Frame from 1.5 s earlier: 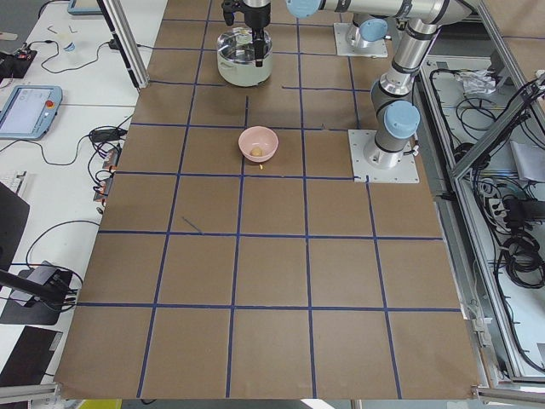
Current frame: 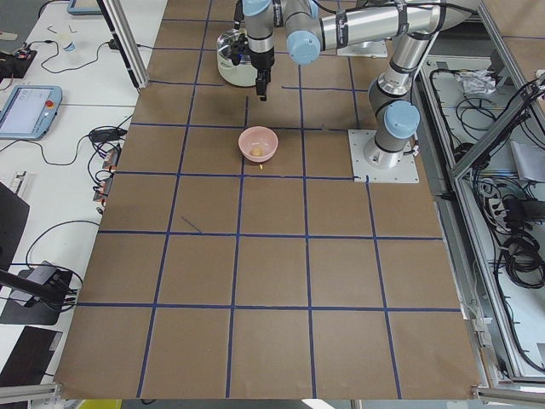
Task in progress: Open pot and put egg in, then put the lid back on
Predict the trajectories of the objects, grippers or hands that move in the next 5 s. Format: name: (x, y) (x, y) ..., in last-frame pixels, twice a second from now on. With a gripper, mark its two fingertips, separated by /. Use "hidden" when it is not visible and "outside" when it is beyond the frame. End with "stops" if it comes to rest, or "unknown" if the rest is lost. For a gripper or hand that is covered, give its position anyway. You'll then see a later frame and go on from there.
glass pot lid: (244, 43) (244, 43) (244, 43) (244, 43) (244, 42) (244, 41) (245, 31) (246, 16) (248, 1) stops
robot's left gripper: (264, 101)/(268, 84) (263, 121)/(271, 105) (260, 137)/(270, 122) (257, 144)/(269, 130) (255, 146)/(270, 133) (254, 150)/(272, 139) (252, 150)/(272, 141) stops
robot's right gripper: (239, 31)/(243, 22) (241, 37)/(245, 27) (242, 39)/(246, 29) (244, 40)/(246, 33) (244, 40)/(246, 33) (243, 39)/(245, 33) (239, 30)/(241, 24) (234, 8)/(237, 2) outside outside outside

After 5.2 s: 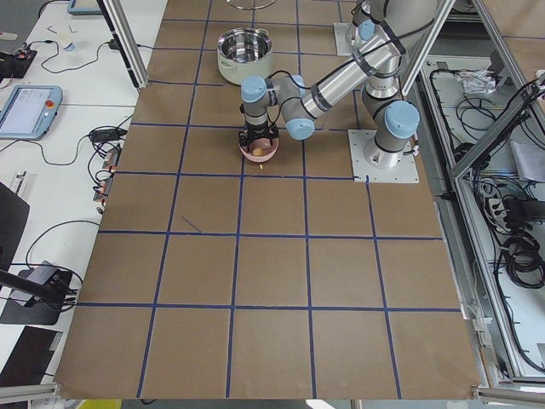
brown egg: (256, 152) (256, 152) (256, 152) (256, 152) (256, 152) (257, 153) (258, 152) (259, 152) (257, 150) (259, 139) (258, 124)
robot's left gripper: (250, 150)/(271, 145) (248, 149)/(269, 146) (247, 149)/(269, 146) (248, 150)/(269, 147) (248, 152)/(269, 149) (251, 154)/(266, 151) (253, 154)/(265, 152) (254, 154)/(265, 152) (252, 152)/(263, 150) (254, 146)/(265, 144) (252, 128)/(262, 123)

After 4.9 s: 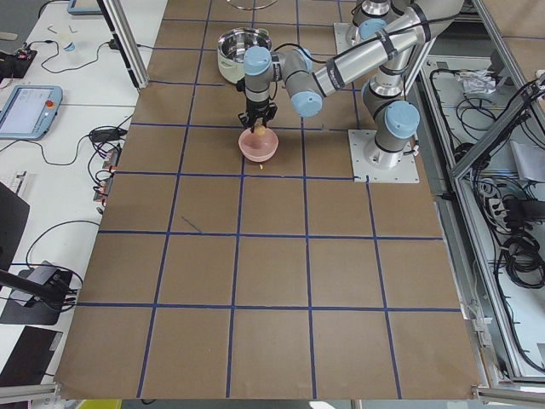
brown egg: (260, 130) (254, 100) (248, 69) (245, 53) (244, 53) hidden hidden (256, 51) stops
glass pot lid: (251, 0) hidden hidden hidden hidden hidden hidden (238, 23) (239, 30) (242, 40) (242, 41)
robot's left gripper: (253, 133)/(264, 129) (243, 103)/(253, 97) (240, 70)/(246, 62) (237, 58)/(240, 49) (238, 59)/(241, 51) (238, 57)/(241, 41) (236, 59)/(236, 41) (256, 64)/(253, 46) (268, 62)/(265, 45) (269, 60)/(267, 43) (265, 64)/(265, 47)
robot's right gripper: outside outside outside outside outside outside outside (245, 8)/(247, 2) (240, 30)/(243, 24) (241, 36)/(244, 32) (241, 36)/(243, 31)

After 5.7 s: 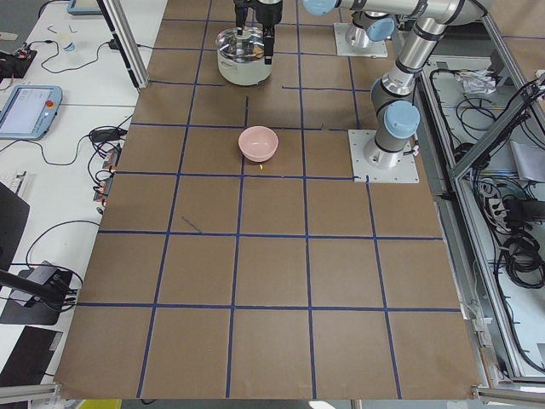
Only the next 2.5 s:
robot's right gripper: (242, 37)/(244, 32) (241, 36)/(243, 31) (241, 36)/(244, 29) (235, 18)/(240, 10) outside outside

